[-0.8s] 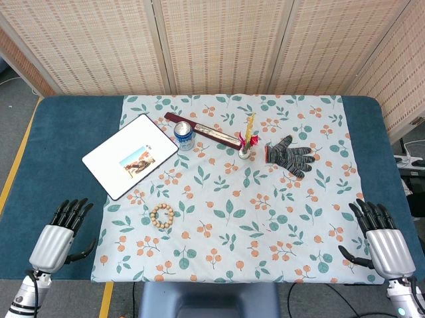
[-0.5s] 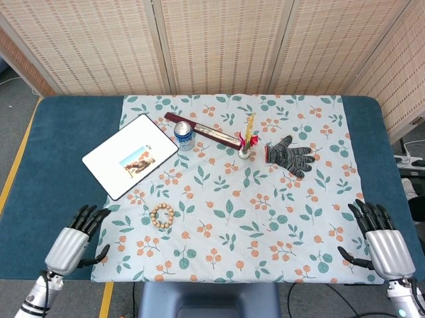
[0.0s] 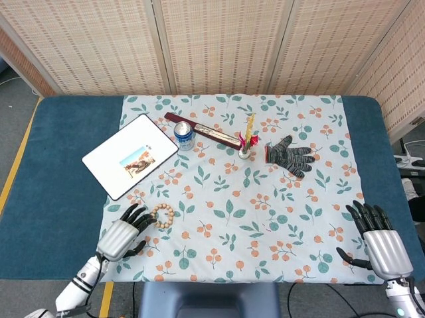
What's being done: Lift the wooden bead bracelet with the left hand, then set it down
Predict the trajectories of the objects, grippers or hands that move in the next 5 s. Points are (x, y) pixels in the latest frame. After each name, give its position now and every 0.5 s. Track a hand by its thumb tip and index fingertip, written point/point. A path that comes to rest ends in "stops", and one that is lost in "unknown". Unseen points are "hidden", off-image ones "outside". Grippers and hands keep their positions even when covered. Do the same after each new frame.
wooden bead bracelet: (162, 216) (162, 216) (162, 216) (160, 217) (151, 210) (135, 190) (132, 182) (136, 176) (124, 169) (130, 180) (133, 183)
left robot hand: (145, 242)/(156, 220) (152, 239)/(162, 220) (158, 236)/(166, 221) (159, 230)/(165, 220) (154, 215)/(157, 208) (139, 193)/(140, 186) (133, 178)/(134, 181) (132, 167)/(137, 181) (120, 161)/(129, 173) (121, 170)/(136, 182) (129, 176)/(137, 188)

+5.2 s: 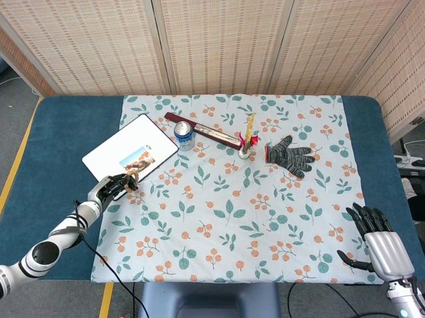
wooden bead bracelet: (131, 182) (132, 183) (132, 183) (134, 184) (137, 186) (138, 186) (136, 185) (136, 184) (149, 198) (176, 237) (181, 244)
left robot hand: (127, 175)/(136, 187) (125, 174)/(137, 189) (128, 177)/(135, 189) (127, 178)/(137, 190) (130, 179)/(139, 192) (131, 179)/(140, 192) (131, 178)/(140, 190) (131, 177)/(138, 191) (143, 195)/(147, 203) (165, 243)/(170, 229) (162, 242)/(166, 217)

